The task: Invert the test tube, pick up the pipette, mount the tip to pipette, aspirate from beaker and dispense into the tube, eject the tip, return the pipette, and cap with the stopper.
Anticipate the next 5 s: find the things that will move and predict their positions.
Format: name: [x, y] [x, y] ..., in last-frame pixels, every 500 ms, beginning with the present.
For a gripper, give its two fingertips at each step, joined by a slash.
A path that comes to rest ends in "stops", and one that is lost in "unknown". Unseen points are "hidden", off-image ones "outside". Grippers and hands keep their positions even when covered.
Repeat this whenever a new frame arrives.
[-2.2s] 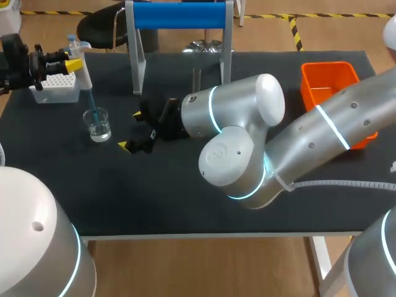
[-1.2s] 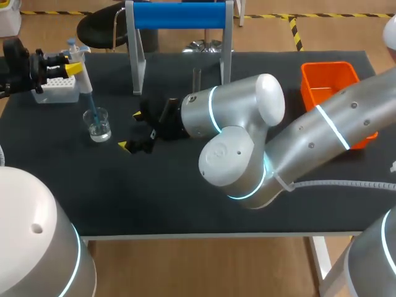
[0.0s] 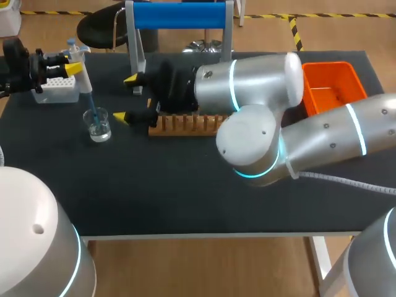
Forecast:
robot's right gripper: [114, 114]/[123, 85] [110, 85]/[115, 63] [101, 54]/[101, 54] [90, 39]/[90, 39] [75, 34]/[75, 34] [67, 35]/[67, 35] [59, 36]/[59, 36] [58, 38]/[58, 38] [61, 45]/[61, 45] [62, 50]/[62, 50] [56, 27]/[56, 27]

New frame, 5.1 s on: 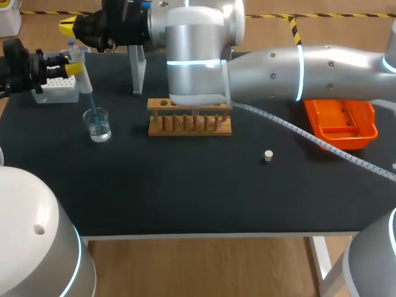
robot's right gripper: [58, 28]/[59, 26] [84, 33]/[90, 14] [145, 46]/[150, 21] [197, 58]/[198, 33] [216, 77]/[214, 52] [214, 91]/[212, 67] [205, 97]/[204, 75] [193, 96]/[192, 74] [186, 98]/[186, 75] stops

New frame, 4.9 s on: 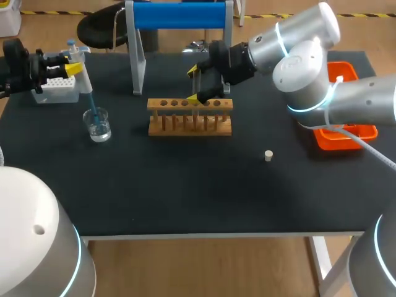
white pipette with blue tip: [82, 79] [82, 79] [82, 79] [82, 74] [82, 64] [91, 37] [128, 17] [142, 14] [156, 12] [172, 6] [183, 2]
robot's left gripper: [81, 58]/[81, 64] [81, 58]/[81, 64] [81, 58]/[81, 64] [79, 54]/[80, 60] [79, 41]/[80, 46] [91, 8]/[91, 14] outside outside outside outside outside

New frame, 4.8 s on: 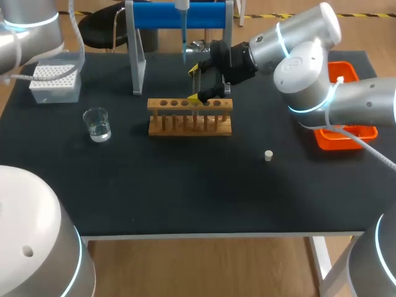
white pipette with blue tip: [183, 2] [183, 1] [186, 1] [189, 2] [192, 4] [195, 6] [195, 8] [195, 11] [196, 13] stops

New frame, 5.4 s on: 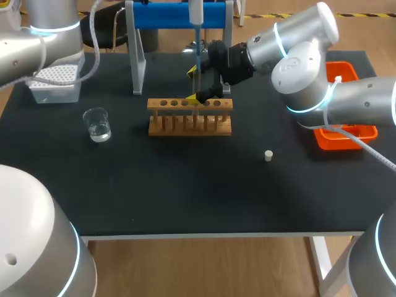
white pipette with blue tip: [196, 14] [196, 15] [196, 16] [196, 19] [197, 21] [197, 24] [197, 27] [197, 29] stops
robot's left gripper: outside outside outside outside outside outside/[201, 2] outside/[200, 5] [203, 2]/[200, 7] stops

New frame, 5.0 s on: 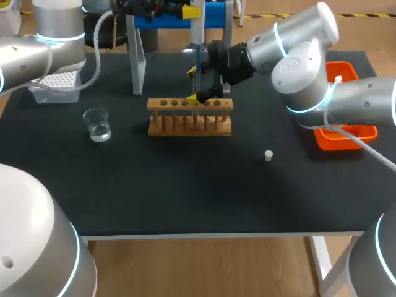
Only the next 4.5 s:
robot's right gripper: [186, 100]/[187, 78] [195, 96]/[195, 73] [218, 89]/[220, 65] [236, 69]/[241, 45] [252, 35]/[257, 10] outside outside outside outside outside

